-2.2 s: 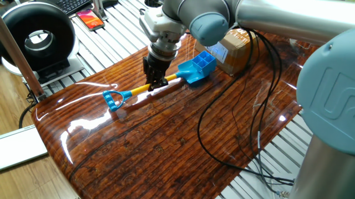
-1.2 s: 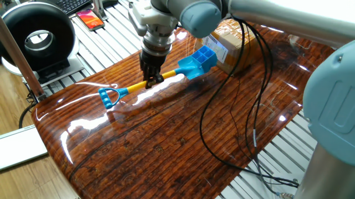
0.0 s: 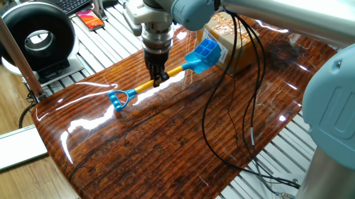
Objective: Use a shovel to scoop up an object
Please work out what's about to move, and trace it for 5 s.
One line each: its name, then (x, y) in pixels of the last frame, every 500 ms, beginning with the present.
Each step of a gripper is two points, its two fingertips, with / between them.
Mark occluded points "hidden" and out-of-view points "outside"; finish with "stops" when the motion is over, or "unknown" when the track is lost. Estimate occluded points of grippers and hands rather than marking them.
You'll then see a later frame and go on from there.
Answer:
blue and yellow toy shovel: (163, 77) (166, 75) (166, 74) (167, 74) (167, 74) (161, 74) (154, 75) (148, 76) (144, 78) (139, 81) (137, 82)
blue four-compartment block: (208, 52) (209, 49) (210, 48) (210, 48) (210, 48) (203, 50) (195, 51) (188, 53) (184, 56) (180, 58) (177, 59)
gripper: (154, 84)/(154, 84) (157, 82)/(157, 82) (158, 81)/(158, 81) (158, 81)/(158, 81) (155, 80)/(155, 80) (145, 82)/(145, 82) (141, 82)/(140, 82) (139, 83)/(139, 82) (131, 87)/(131, 86) (130, 88)/(129, 88) (128, 89)/(128, 89)

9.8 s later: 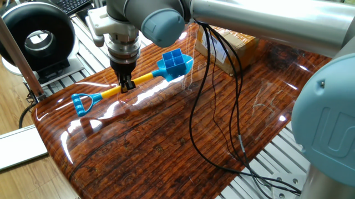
blue and yellow toy shovel: (133, 83) (133, 83) (132, 84) (132, 84) (131, 84) (131, 83) (131, 83) (126, 85) (114, 88) (118, 88) (118, 89)
blue four-compartment block: (174, 62) (174, 62) (174, 64) (174, 64) (174, 64) (174, 64) (174, 64) (169, 64) (146, 57) (149, 57) (150, 57)
gripper: (124, 89)/(124, 89) (124, 89)/(124, 89) (124, 90)/(124, 89) (123, 90)/(123, 90) (123, 90)/(122, 89) (123, 89)/(123, 89) (122, 89)/(122, 88) (116, 91)/(116, 91) (115, 93)/(115, 93) stops

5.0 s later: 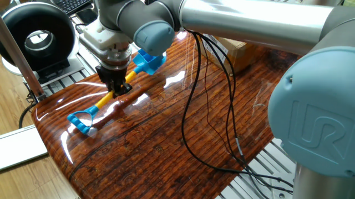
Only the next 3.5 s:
blue and yellow toy shovel: (118, 89) (119, 90) (120, 97) stops
blue four-compartment block: (150, 57) (149, 58) (145, 63) stops
gripper: (119, 98)/(118, 98) (116, 100)/(115, 100) (120, 104)/(112, 100) (127, 106)/(107, 94) (130, 100)/(112, 88) (122, 96)/(122, 96) (123, 96)/(123, 95) (127, 94)/(126, 94)

